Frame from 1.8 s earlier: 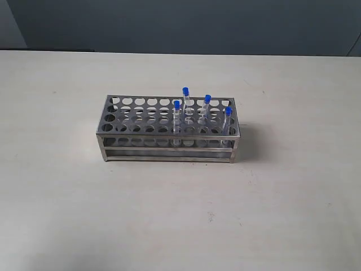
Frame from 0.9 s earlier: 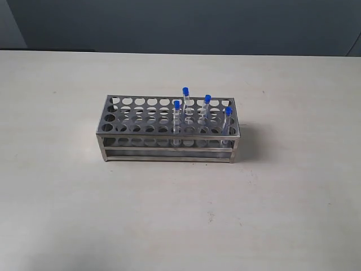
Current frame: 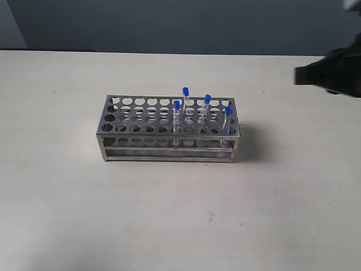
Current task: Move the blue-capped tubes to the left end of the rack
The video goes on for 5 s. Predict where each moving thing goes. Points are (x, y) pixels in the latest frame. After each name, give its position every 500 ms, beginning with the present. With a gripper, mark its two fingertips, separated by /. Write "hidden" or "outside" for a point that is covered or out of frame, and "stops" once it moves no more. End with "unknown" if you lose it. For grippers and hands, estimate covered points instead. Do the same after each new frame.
blue-capped clear tube: (226, 127) (226, 127) (226, 127) (227, 127) (229, 109) (198, 82) (135, 79) (115, 101) (116, 109) stops
robot's right gripper: (303, 69)/(303, 69) (219, 111)/(241, 102) (220, 111)/(235, 105) (224, 117)/(230, 114) (226, 94)/(233, 91) (216, 66)/(223, 63) (101, 67)/(107, 63) (107, 95)/(112, 90) (104, 113)/(121, 102) (135, 74)/(154, 63) (164, 105)/(182, 96)

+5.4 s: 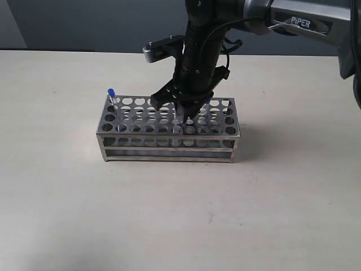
blue-capped clear tube: (178, 123) (176, 123) (177, 123) (177, 117) (176, 111) (151, 102) (121, 92) (117, 92) (110, 91) (113, 107) (115, 115)
robot's right gripper: (177, 122)/(188, 117) (177, 121)/(186, 116) (170, 121)/(182, 115) (168, 111)/(174, 107) (168, 104)/(174, 101) (157, 83)/(163, 79) (108, 77)/(114, 72) (100, 77)/(106, 72) (95, 76)/(101, 70) (99, 96)/(104, 91) (101, 107)/(110, 99)

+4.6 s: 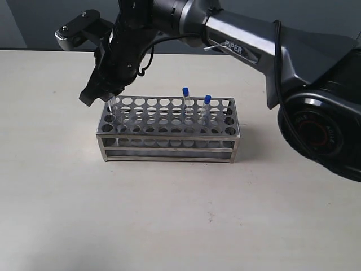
blue-capped clear tube: (114, 110) (115, 117) stops
blue-capped clear tube: (187, 107) (187, 107) (187, 107) (187, 107) (188, 107) (188, 107) (188, 101) (179, 82) (132, 94) (113, 105) (112, 116)
robot's right gripper: (100, 98)/(105, 93) (100, 111)/(113, 100) (126, 86)/(136, 77) (170, 85)/(181, 78) (172, 96)/(182, 89) (179, 93)/(188, 86) (181, 101)/(186, 97) (175, 67)/(181, 62) (105, 87)/(110, 82) (98, 97)/(103, 92) (98, 107)/(103, 102)

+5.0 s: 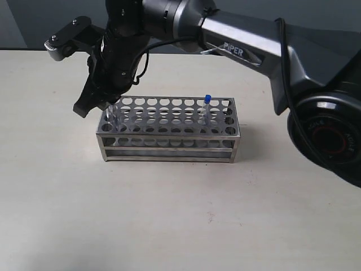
blue-capped clear tube: (112, 116) (113, 124) stops
blue-capped clear tube: (204, 113) (204, 113) (204, 113) (204, 113) (204, 114) (204, 115) (204, 115) (204, 115) (204, 115) (204, 115) (205, 105)
robot's right gripper: (98, 107)/(103, 102) (98, 116)/(104, 111) (96, 108)/(112, 95) (174, 82)/(190, 72) (193, 87)/(210, 80) (197, 109)/(212, 102) (203, 104)/(203, 104) (210, 92)/(210, 92) (196, 99)/(214, 89) (204, 110)/(214, 104) (204, 107)/(211, 103)

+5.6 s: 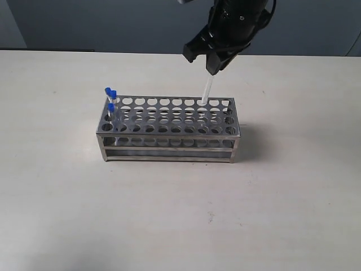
blue-capped clear tube: (209, 85) (160, 94) (124, 107) (115, 113) (112, 116) (110, 120) (109, 128) (111, 132) stops
robot's right gripper: (206, 72)/(212, 68) (139, 83)/(146, 78) (114, 96)/(121, 90) (111, 108)/(117, 102) (108, 109)/(114, 104) (100, 116)/(105, 111) (95, 122)/(100, 116) (99, 134)/(113, 118) (116, 65)/(117, 64) outside outside

